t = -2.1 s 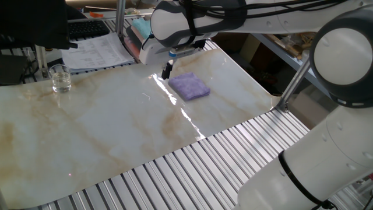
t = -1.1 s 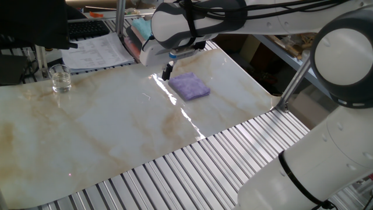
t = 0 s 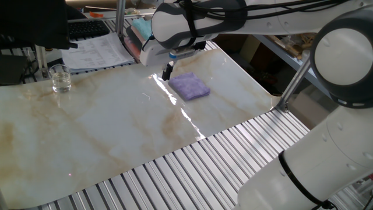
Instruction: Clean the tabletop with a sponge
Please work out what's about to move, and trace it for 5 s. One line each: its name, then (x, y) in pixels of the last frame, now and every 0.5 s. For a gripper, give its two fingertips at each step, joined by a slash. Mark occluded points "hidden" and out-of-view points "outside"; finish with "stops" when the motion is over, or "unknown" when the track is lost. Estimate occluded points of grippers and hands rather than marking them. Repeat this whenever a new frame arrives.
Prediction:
gripper: (166, 79)/(166, 79) (166, 79)/(166, 79) (165, 79)/(165, 79) (166, 79)/(166, 79) (168, 79)/(168, 79) (167, 82)/(167, 82) (168, 83)/(168, 83) (167, 87)/(167, 87) stops

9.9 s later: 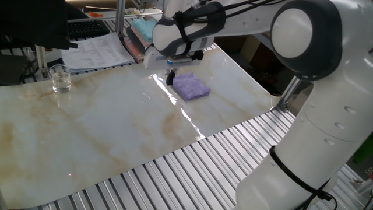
gripper: (169, 84)/(169, 84) (170, 84)/(170, 84) (178, 82)/(178, 82) (181, 77)/(181, 77) (181, 76)/(181, 76) (181, 77)/(181, 77) (182, 77)/(182, 77) (182, 77)/(182, 77) (182, 77)/(182, 77) (196, 75)/(179, 75) (201, 77)/(185, 76)

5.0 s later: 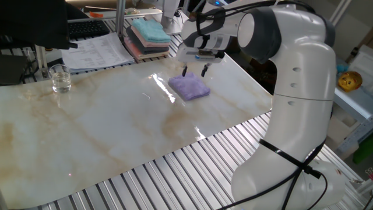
gripper: (201, 77)/(185, 77) (201, 78)/(185, 78) (196, 76)/(179, 75) (196, 80)/(179, 78) (196, 81)/(180, 80) (197, 84)/(180, 82) stops

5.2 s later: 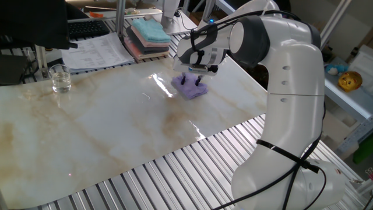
purple folded cloth: (189, 86) (190, 85) (190, 85) (189, 83) (188, 79) (186, 72) (177, 73) (166, 78) (160, 79) stops
gripper: (197, 87)/(180, 85) (197, 87)/(180, 85) (197, 87)/(180, 85) (189, 85)/(188, 85) (189, 80)/(188, 79) (185, 73)/(183, 73) (179, 74)/(177, 74) (165, 79)/(163, 79) (160, 79)/(158, 79) stops

